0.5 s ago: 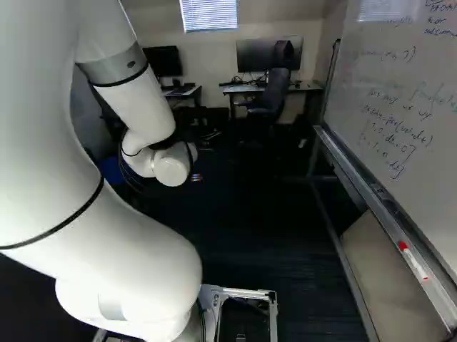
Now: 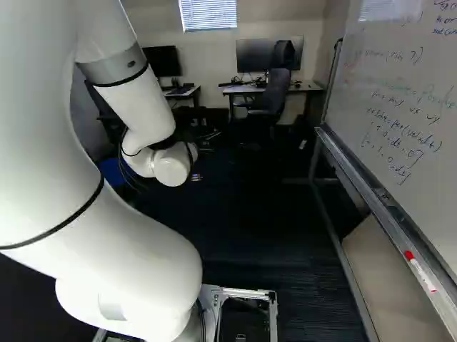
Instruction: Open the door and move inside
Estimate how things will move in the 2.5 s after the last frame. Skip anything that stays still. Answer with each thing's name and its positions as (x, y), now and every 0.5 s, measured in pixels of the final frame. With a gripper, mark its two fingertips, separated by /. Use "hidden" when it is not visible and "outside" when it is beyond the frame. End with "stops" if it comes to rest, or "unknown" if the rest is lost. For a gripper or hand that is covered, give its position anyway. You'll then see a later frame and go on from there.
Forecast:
black robot gripper: (201, 120)/(221, 132) (201, 120)/(221, 132) (202, 121)/(221, 133) (206, 127)/(224, 140) (211, 137)/(228, 151) (215, 145)/(231, 160)

